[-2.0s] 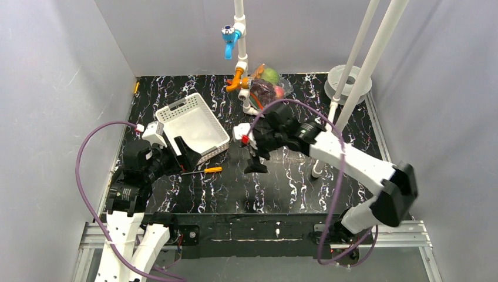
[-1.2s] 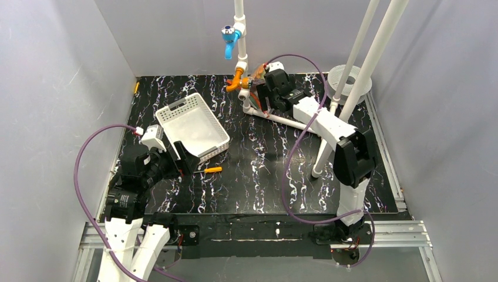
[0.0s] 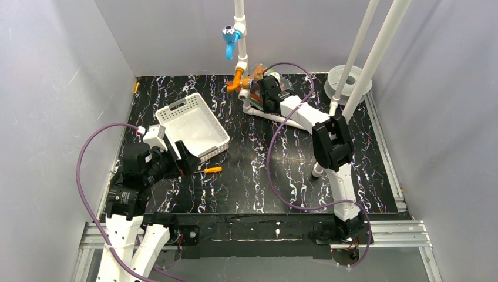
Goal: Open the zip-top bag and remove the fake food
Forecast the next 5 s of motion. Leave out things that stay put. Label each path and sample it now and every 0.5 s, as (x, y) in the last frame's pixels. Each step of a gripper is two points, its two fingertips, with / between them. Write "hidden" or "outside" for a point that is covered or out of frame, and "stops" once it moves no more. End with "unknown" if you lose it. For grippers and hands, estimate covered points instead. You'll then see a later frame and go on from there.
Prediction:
clear zip-top bag of fake food: (269, 89) (281, 99) (277, 108) (270, 144) (269, 155) (269, 164) (271, 166) (268, 171) (266, 177) (263, 183) (257, 177)
robot's left gripper: (178, 161)/(200, 158) (180, 161)/(201, 158) (182, 161)/(203, 159) (197, 155)/(214, 164) (219, 145)/(230, 162) (246, 153)/(250, 169) (254, 157)/(255, 159) (244, 166)/(245, 167) (248, 175)/(248, 176) (246, 168)/(246, 169) (251, 163)/(251, 163)
robot's right gripper: (272, 109)/(272, 109) (282, 81)/(282, 81) (280, 96)/(280, 96) (276, 121)/(276, 121) (276, 144)/(276, 144) (278, 149)/(278, 149) (279, 150)/(279, 150) (283, 170)/(282, 146) (282, 172)/(277, 149) (282, 181)/(275, 157) (271, 184)/(265, 166)

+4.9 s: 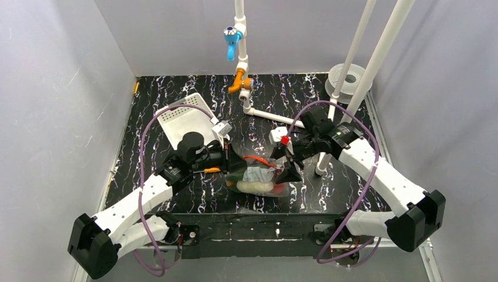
clear zip-top bag of fake food: (257, 177) (255, 178) (255, 179) (255, 178) (257, 178) (257, 178) (260, 179) (261, 178) (267, 178) stops
robot's left gripper: (250, 164)/(251, 164) (249, 163)/(249, 164) (248, 166)/(248, 166) (243, 151)/(253, 166) (249, 136)/(259, 155) (264, 141)/(271, 165) (272, 150)/(275, 161) (271, 161)/(272, 162) (272, 156)/(272, 156) stops
robot's right gripper: (274, 182)/(269, 162) (269, 172)/(267, 161) (269, 164)/(269, 163) (271, 162)/(270, 160) (274, 163)/(274, 161) (275, 162)/(274, 160) (277, 163)/(277, 162) (279, 173)/(277, 154) (278, 173)/(274, 153) (277, 166)/(274, 151) (275, 159)/(273, 153)

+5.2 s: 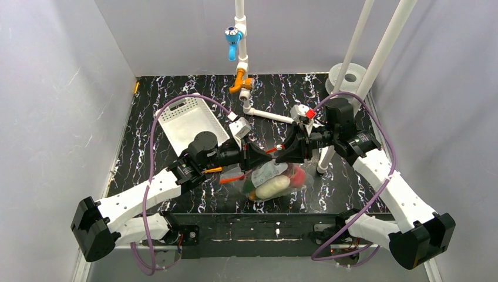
robot's left gripper: (272, 156)/(272, 157) (272, 155)/(273, 155) (257, 148)/(266, 168) (273, 141)/(279, 160) (278, 142)/(281, 156) (282, 144)/(283, 151) (282, 149)/(282, 150) (274, 155)/(275, 156) (266, 160)/(266, 162) (258, 162)/(258, 164) (253, 164)/(253, 165)
robot's right gripper: (275, 159)/(273, 153) (274, 157)/(274, 155) (275, 156)/(275, 156) (276, 157)/(276, 157) (276, 158)/(276, 158) (276, 158)/(276, 158) (276, 158)/(276, 158) (278, 159)/(278, 159) (280, 161)/(280, 161) stops

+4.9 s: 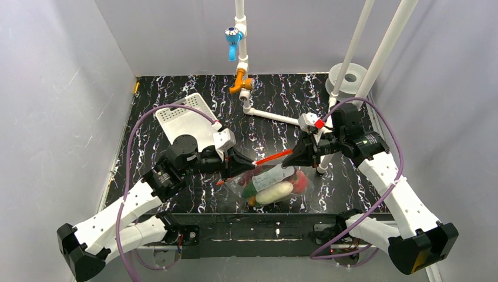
robot's left gripper: (254, 163)/(255, 165) (251, 163)/(252, 165) (250, 162)/(250, 163) (247, 160)/(248, 162) (243, 159)/(244, 160) (238, 159)/(239, 161) (234, 160)/(235, 161) (230, 160)/(231, 161) (227, 160)/(228, 161) (222, 160)/(223, 161) (218, 163)/(219, 164)

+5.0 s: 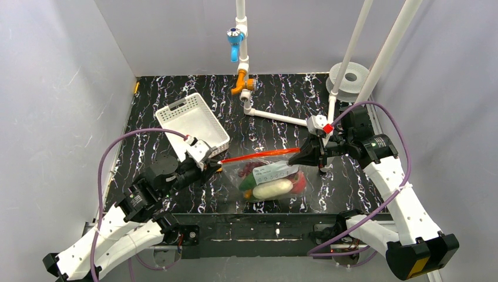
clear zip-top bag of fake food: (268, 176) (274, 177) (288, 178) (283, 184) stops
robot's left gripper: (219, 162)/(220, 163) (217, 160)/(231, 176) (235, 151)/(248, 172) (251, 150)/(257, 167) (260, 157)/(262, 163) (267, 164)/(268, 171) (267, 169)/(268, 173) (268, 165)/(270, 171) (269, 166)/(270, 170) (265, 173)/(266, 175) (260, 160)/(260, 161)
robot's right gripper: (288, 160)/(288, 160) (289, 159)/(289, 159) (289, 159)/(289, 159) (285, 168)/(285, 168) (287, 170)/(287, 170) (287, 170)/(287, 170) (287, 170)/(287, 170) (287, 170)/(287, 170) (287, 170)/(287, 170) (287, 170)/(287, 170) (290, 173)/(285, 158)

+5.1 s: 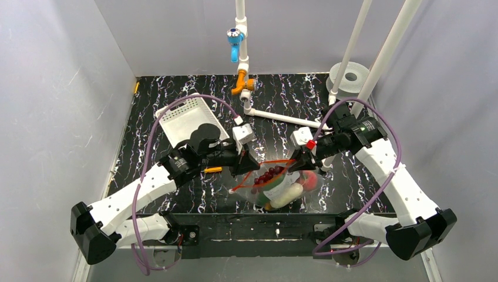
clear zip-top bag of fake food: (279, 185) (266, 172) (273, 166) (274, 164) (276, 162) (277, 160) (277, 160) (278, 161) (279, 162) (277, 158) (275, 153)
robot's left gripper: (260, 166)/(260, 167) (273, 142)/(273, 143) (281, 141)/(281, 142) (285, 141)/(285, 142) (284, 141)/(285, 142) (269, 147)/(276, 158) (266, 153)/(267, 154) (267, 149)/(267, 150) (268, 149)/(268, 150) (266, 144)/(270, 149) (233, 141)/(246, 144)
robot's right gripper: (288, 170)/(286, 165) (293, 168)/(291, 143) (286, 151)/(291, 132) (284, 147)/(290, 132) (287, 140)/(287, 140) (287, 140)/(287, 140) (286, 142)/(286, 142) (284, 149)/(287, 140) (279, 145)/(281, 137) (280, 142)/(280, 142) (281, 130)/(281, 130)

